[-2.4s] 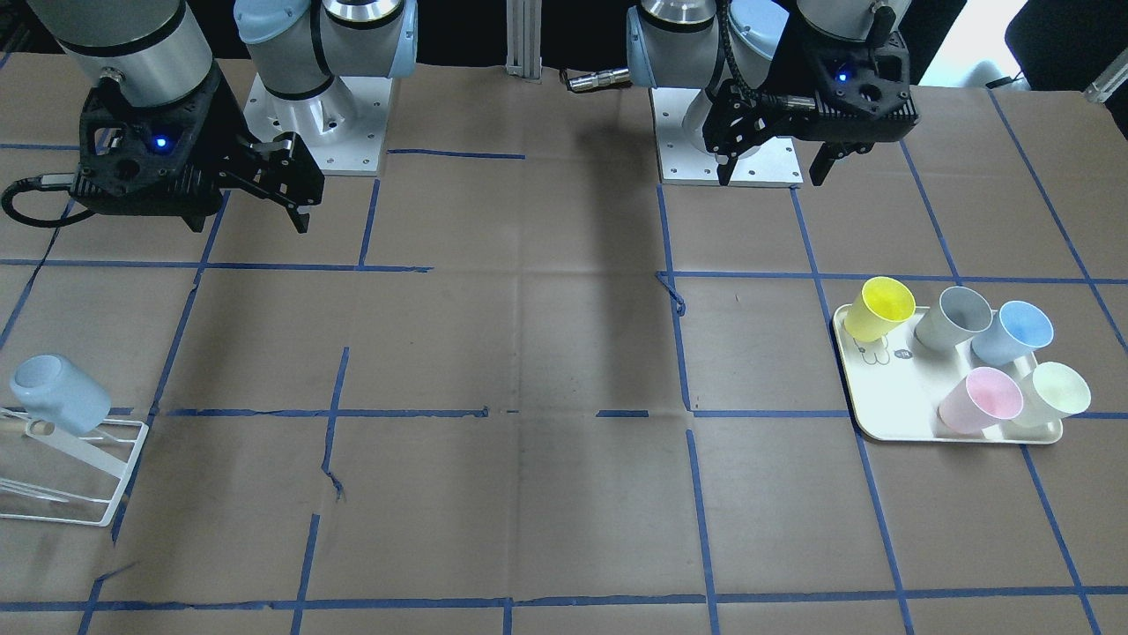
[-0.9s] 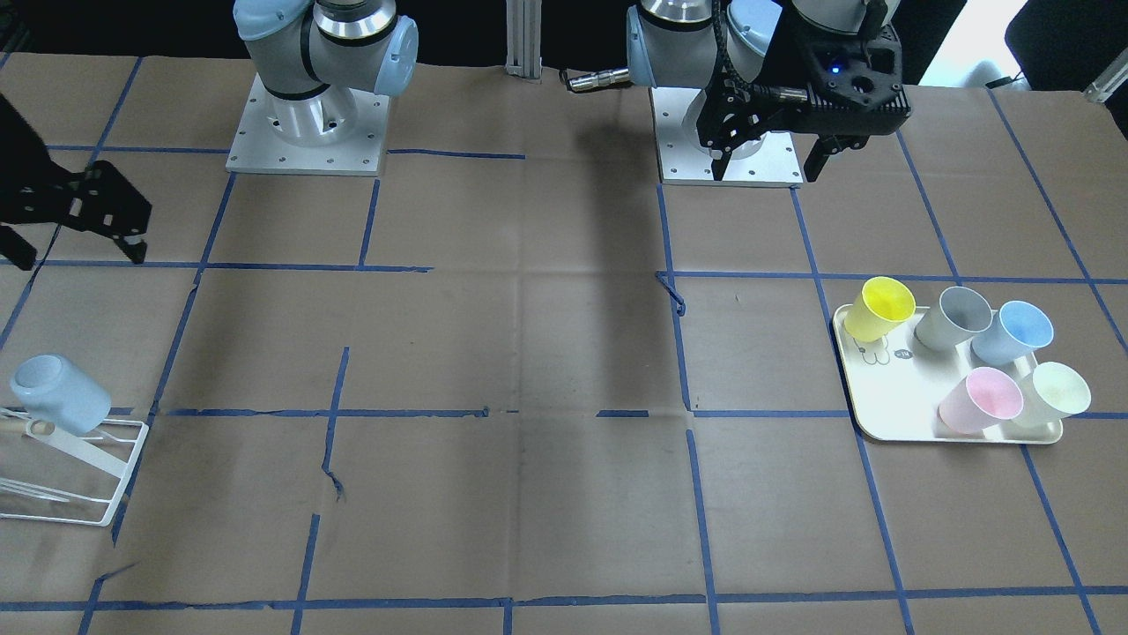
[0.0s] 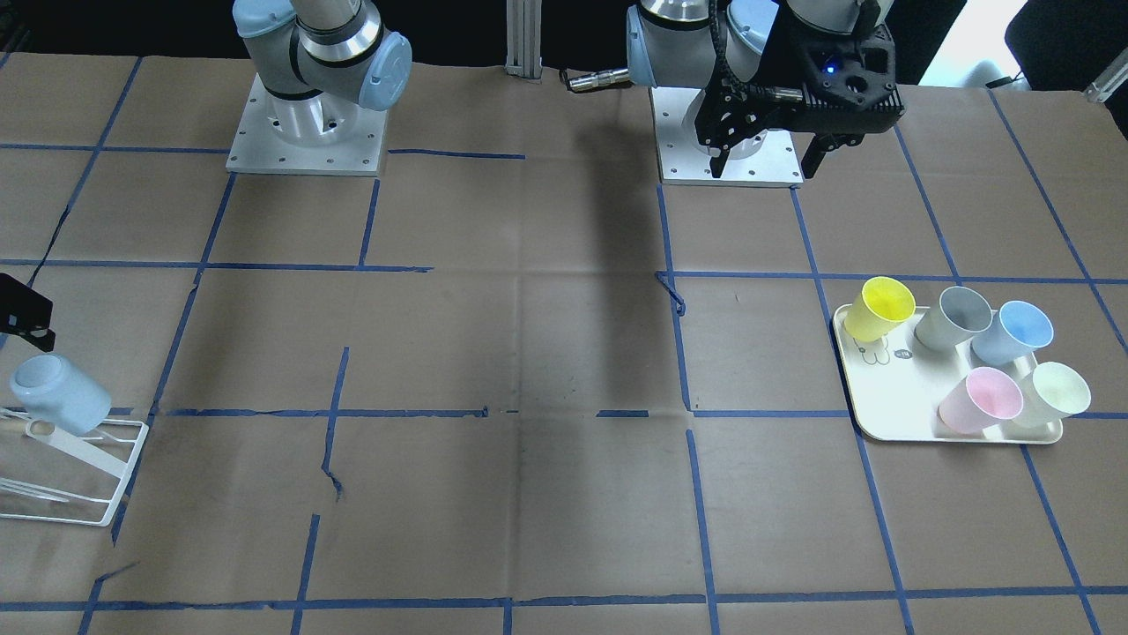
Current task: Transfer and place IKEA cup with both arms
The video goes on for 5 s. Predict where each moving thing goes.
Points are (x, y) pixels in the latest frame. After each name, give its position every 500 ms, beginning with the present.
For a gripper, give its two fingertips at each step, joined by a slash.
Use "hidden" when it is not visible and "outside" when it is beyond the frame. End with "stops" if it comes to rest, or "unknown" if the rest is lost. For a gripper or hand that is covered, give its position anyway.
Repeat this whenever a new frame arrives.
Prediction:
light blue cup: (60, 393) (60, 393) (60, 393) (60, 393) (59, 394) (52, 392) (34, 378) (60, 345) (149, 286) (237, 226) (321, 190)
robot's left gripper: (801, 174)/(718, 173) (799, 174)/(717, 173) (798, 174)/(715, 173) (798, 175)/(715, 174) (798, 175)/(715, 174) (798, 175)/(715, 174) (798, 176)/(715, 174) (800, 177)/(717, 175) (804, 186)/(721, 173) (727, 200)/(660, 167) (634, 182)/(590, 136)
robot's right gripper: (48, 341)/outside (87, 371)/(1, 381) (88, 377)/(3, 385) (84, 374)/(1, 381) (86, 372)/(8, 379) (80, 373)/(23, 378) (57, 363)/outside (37, 317)/outside (76, 247)/(16, 258) (217, 184)/(184, 209) (329, 140)/(317, 174)

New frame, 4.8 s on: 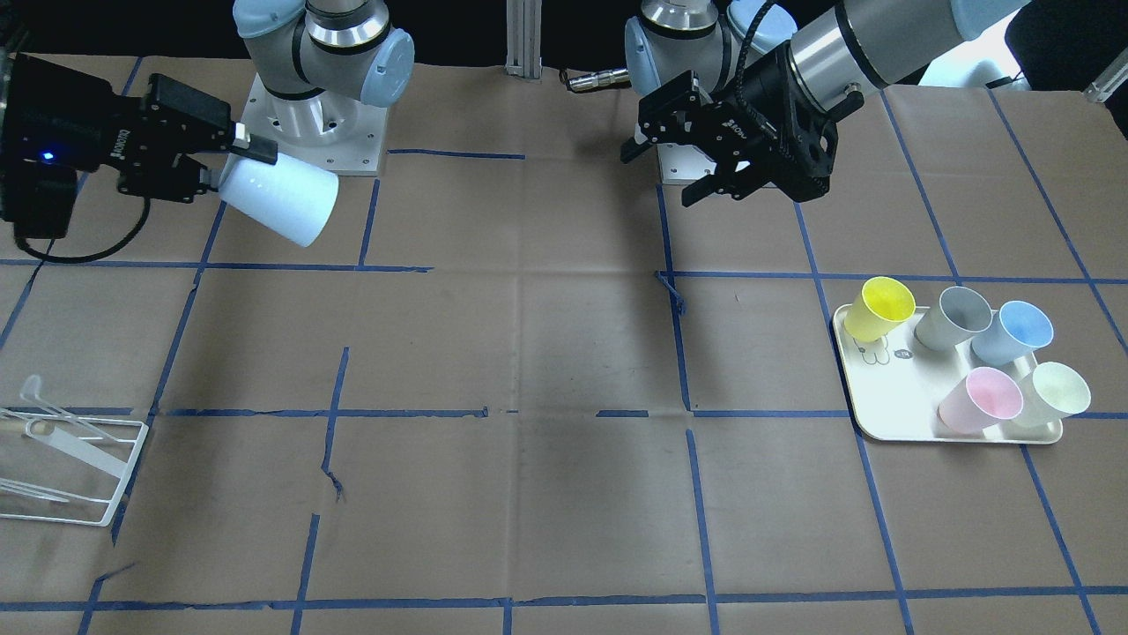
light blue cup: (282, 196) (360, 184) (439, 172) (512, 160) (517, 159) (523, 159) (526, 159) (540, 167) (556, 178) (572, 189) (678, 238)
robot's left gripper: (678, 196)/(623, 156) (602, 171)/(570, 123) (580, 166)/(558, 115) (590, 167)/(570, 102) (585, 175)/(567, 111) (551, 157)/(532, 106) (541, 139)/(537, 128) (542, 133)/(539, 126) (541, 123)/(539, 120) (562, 152)/(560, 150) (663, 226)/(661, 225)
robot's right gripper: (279, 156)/(258, 187) (375, 132)/(371, 165) (473, 124)/(472, 159) (496, 122)/(494, 156) (501, 119)/(498, 154) (507, 119)/(504, 155) (506, 117)/(504, 155) (492, 107)/(491, 157) (435, 126)/(433, 180) (372, 173)/(344, 215) (322, 197)/(256, 219)

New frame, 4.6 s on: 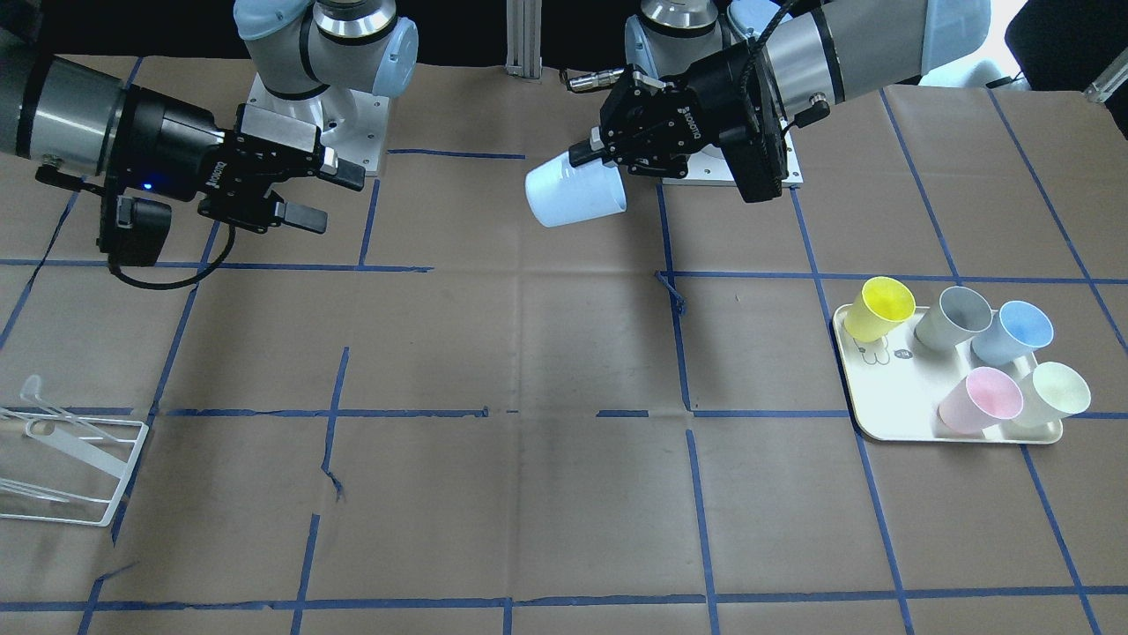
light blue cup: (575, 190) (695, 245) (816, 300) (875, 340) (896, 365) (903, 375) stops
robot's left gripper: (572, 164)/(571, 162) (680, 233)/(678, 232) (797, 285)/(795, 285) (871, 344)/(868, 345) (885, 369)/(883, 370) (883, 377)/(880, 378) (879, 378)/(877, 378) (881, 380)/(867, 382) (906, 368)/(857, 375) (921, 309)/(851, 316) (851, 246)/(772, 241)
robot's right gripper: (365, 178)/(331, 218) (318, 200)/(247, 219) (310, 214)/(216, 214) (312, 237)/(218, 236) (313, 249)/(220, 248) (308, 242)/(213, 239) stops

